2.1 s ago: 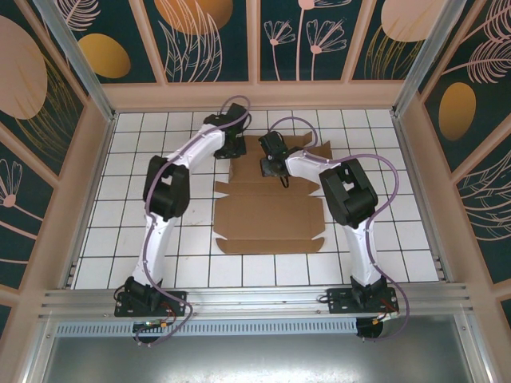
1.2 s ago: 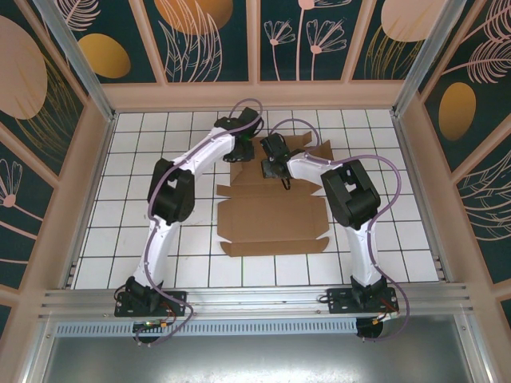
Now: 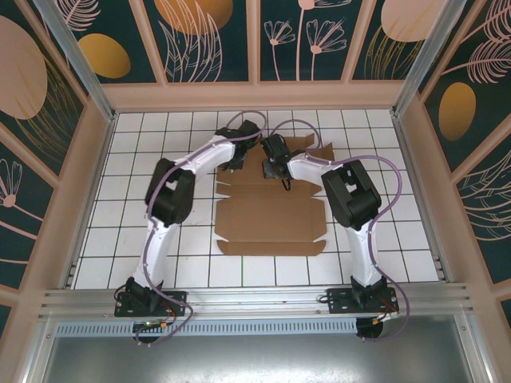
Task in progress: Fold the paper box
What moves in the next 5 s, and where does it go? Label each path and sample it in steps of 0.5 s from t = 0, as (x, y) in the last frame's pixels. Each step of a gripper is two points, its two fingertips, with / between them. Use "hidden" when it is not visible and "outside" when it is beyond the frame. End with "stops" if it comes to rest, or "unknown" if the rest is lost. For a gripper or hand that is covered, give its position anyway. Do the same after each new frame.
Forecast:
brown cardboard box: (271, 195) (271, 195) (271, 195) (271, 195) (271, 195) (271, 199) (271, 201) (270, 200) (263, 190) (257, 180) (257, 180)
robot's left gripper: (215, 160)/(225, 161) (212, 166)/(232, 163) (216, 188)/(235, 185) (220, 190)/(237, 185) (236, 190)/(251, 184) (240, 165)/(253, 163) (268, 174)/(268, 174) (264, 188)/(264, 188) (262, 175)/(262, 175) (249, 176)/(249, 176) (237, 186)/(237, 186)
robot's right gripper: (270, 171)/(283, 169) (270, 171)/(283, 169) (270, 171)/(283, 169) (270, 171)/(283, 169) (270, 171)/(283, 169) (270, 174)/(283, 173) (293, 167)/(305, 169) (293, 185)/(305, 186) (277, 199)/(290, 200) (284, 172)/(300, 175) (310, 155)/(327, 158)

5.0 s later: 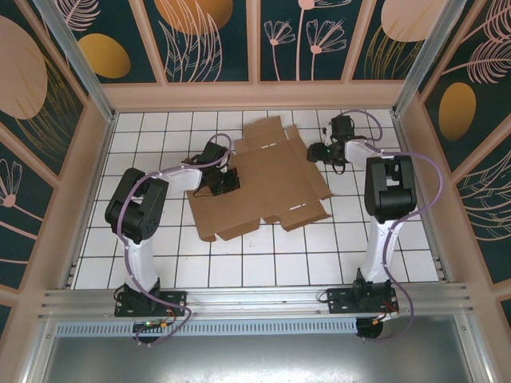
brown cardboard box: (257, 180) (256, 178) (255, 176) (246, 171) (236, 170) (228, 169) (228, 171) (229, 172) (235, 172) (236, 178) (241, 181)
robot's left gripper: (237, 186)/(237, 186) (236, 185)/(236, 185) (236, 184)/(236, 184) (234, 180)/(234, 180) (225, 133)/(231, 128) (240, 125)/(248, 116) (244, 122)/(249, 116) (247, 121)/(248, 120) (248, 123)/(248, 123) (239, 128)/(239, 128) (231, 133)/(231, 133)
robot's right gripper: (311, 156)/(327, 158) (309, 163)/(320, 168) (306, 183)/(310, 184) (292, 153)/(293, 152) (283, 147)/(283, 146) (276, 142)/(276, 141) (271, 142)/(272, 140) (260, 146)/(273, 132) (233, 199)/(233, 199) (242, 213)/(242, 213) (267, 204)/(267, 204)

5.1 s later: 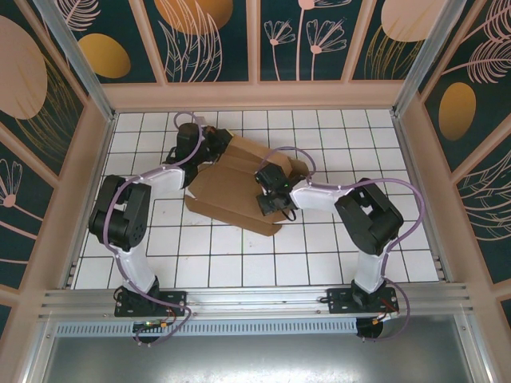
brown cardboard box: (242, 181) (238, 180) (233, 180) (229, 179) stops
robot's left gripper: (230, 135)/(230, 135) (221, 131)/(221, 131) (211, 138)/(211, 138) (208, 141)/(208, 141) (205, 140)/(205, 140) stops
robot's right gripper: (269, 203)/(269, 203) (267, 199)/(268, 198) (253, 218)/(255, 217) (272, 206)/(276, 205) (284, 167)/(294, 166) (274, 142)/(285, 147) (257, 142)/(266, 148) (264, 145)/(273, 149) (284, 171)/(285, 171) (282, 167)/(282, 167) (271, 162)/(272, 162)

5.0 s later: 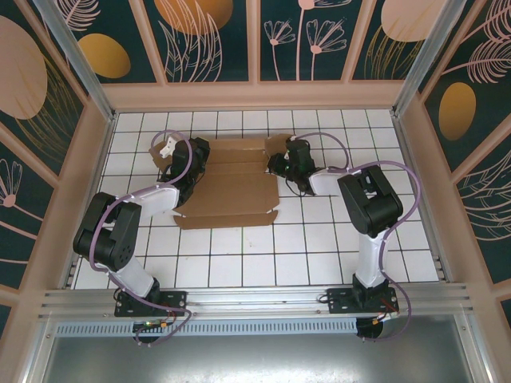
brown cardboard box: (226, 180) (226, 180) (225, 180) (225, 180) (226, 179) (225, 177) (222, 178) (220, 178) (221, 175) (221, 169) (222, 164)
robot's left gripper: (202, 142)/(202, 142) (202, 142)/(202, 142) (202, 142)/(202, 142) (202, 142)/(203, 142) (204, 140)/(204, 139) (204, 135)/(204, 135) (201, 135)/(201, 135) (200, 135)/(200, 135) (200, 133)/(201, 133) (201, 128)/(201, 127) (201, 120)/(201, 120)
robot's right gripper: (271, 162)/(272, 162) (258, 165)/(261, 166) (319, 156)/(323, 159) (306, 145)/(312, 146) (282, 155)/(287, 153) (274, 157)/(279, 154) (270, 161)/(274, 158) (267, 159)/(272, 156) (268, 154)/(273, 151) (267, 148)/(271, 146) (264, 140)/(269, 139)

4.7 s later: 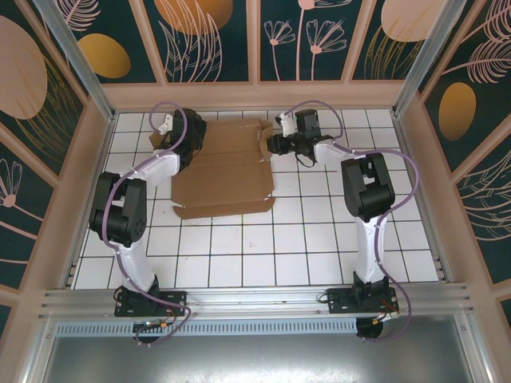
robot's left gripper: (200, 124)/(200, 124) (203, 120)/(203, 119) (207, 127)/(207, 126) (206, 127)/(206, 127) (206, 126)/(207, 126) (207, 127)/(208, 127) (206, 128)/(206, 128) (205, 129)/(205, 129) (205, 130)/(205, 130) (202, 129)/(202, 129) (204, 135)/(204, 135)
robot's right gripper: (266, 144)/(271, 142) (260, 143)/(264, 142) (261, 156)/(267, 155) (263, 153)/(269, 152) (266, 153)/(273, 150) (264, 147)/(271, 143) (262, 145)/(268, 142) (263, 143)/(269, 141) (264, 142)/(266, 141) (265, 135)/(266, 135) (264, 142)/(266, 141)

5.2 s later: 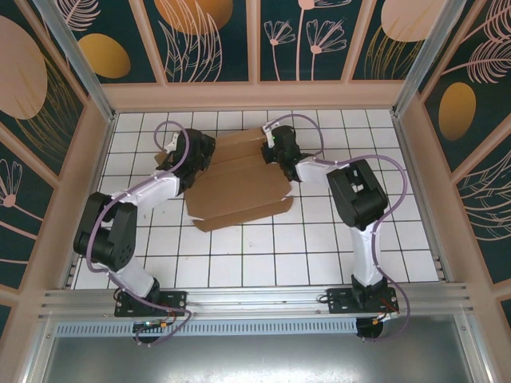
brown cardboard box: (233, 176) (240, 180) (239, 182) (239, 181) (242, 181) (248, 188) stops
robot's left gripper: (208, 147)/(210, 141) (213, 156)/(217, 147) (216, 154)/(219, 147) (216, 154)/(219, 146) (215, 157)/(221, 146) (178, 151)/(197, 140) (195, 153)/(210, 146) (198, 157)/(212, 149) (206, 161)/(215, 153) (212, 150)/(213, 148) (203, 150)/(208, 144)
robot's right gripper: (268, 144)/(269, 143) (270, 146)/(273, 145) (281, 158)/(295, 153) (271, 152)/(281, 147) (275, 146)/(276, 146) (287, 154)/(288, 153) (291, 157)/(292, 157) stops

